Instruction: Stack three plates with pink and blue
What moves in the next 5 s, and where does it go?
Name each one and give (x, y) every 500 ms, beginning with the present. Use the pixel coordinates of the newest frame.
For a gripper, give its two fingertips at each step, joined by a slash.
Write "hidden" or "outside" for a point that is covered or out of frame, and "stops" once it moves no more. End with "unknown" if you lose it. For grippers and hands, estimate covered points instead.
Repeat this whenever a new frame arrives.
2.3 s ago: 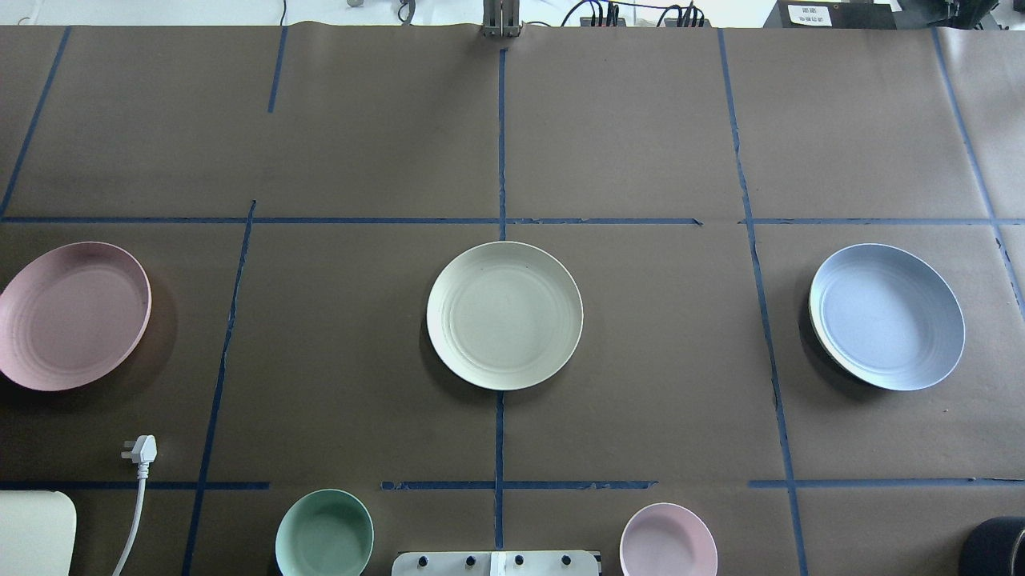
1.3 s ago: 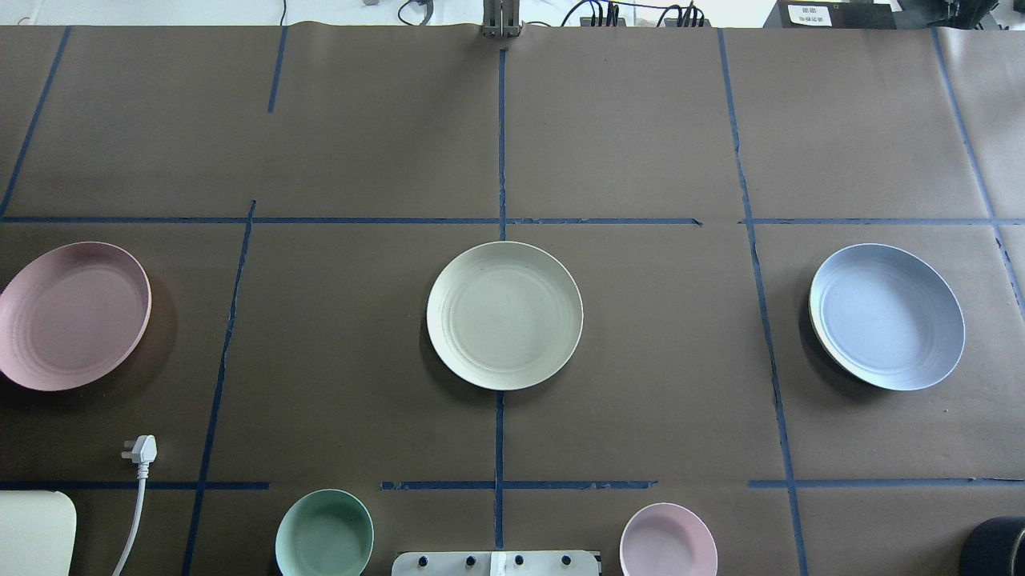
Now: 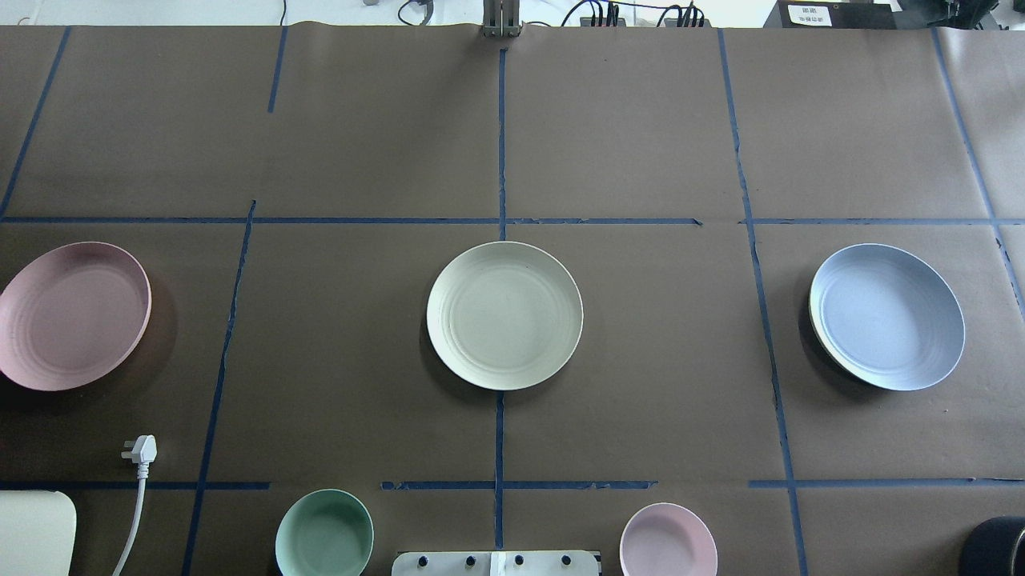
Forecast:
pink plate: (72, 315) (72, 315) (73, 316) (89, 317) (202, 262) (397, 289) (490, 321) (503, 318) stops
robot's left gripper: outside outside/(1, 311) outside/(14, 321) (8, 320)/(11, 320) (125, 269)/(127, 268) (335, 284)/(337, 283) (412, 327)/(416, 326) (402, 323)/(430, 319) (377, 313)/(431, 304) (372, 307)/(427, 296) (372, 305)/(427, 294)
robot's right gripper: outside outside outside outside outside outside outside outside outside (952, 304)/(998, 301) (922, 304)/(962, 307)

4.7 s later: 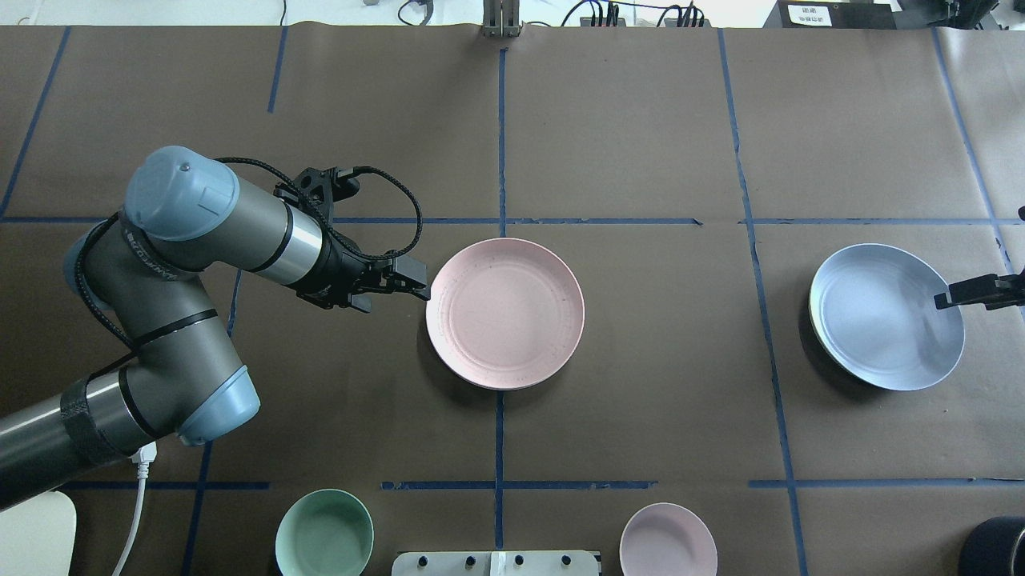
blue plate: (887, 317) (874, 314) (786, 294) (698, 274) (590, 292) (524, 318) (500, 325) stops
robot's left gripper: (372, 306)/(426, 295) (373, 305)/(427, 294) (361, 298)/(416, 287) (305, 293)/(359, 279) (298, 291)/(352, 277) (296, 289)/(351, 274) (279, 285)/(333, 271) (199, 265)/(254, 254) (53, 218)/(114, 226) outside outside
robot's right gripper: (935, 303)/(980, 303) (921, 304)/(953, 307) (912, 298)/(915, 298) (767, 273)/(770, 274) (619, 302)/(621, 303) (569, 332)/(575, 334) (584, 285)/(631, 302) (753, 228)/(801, 246) (932, 238)/(982, 236) outside outside

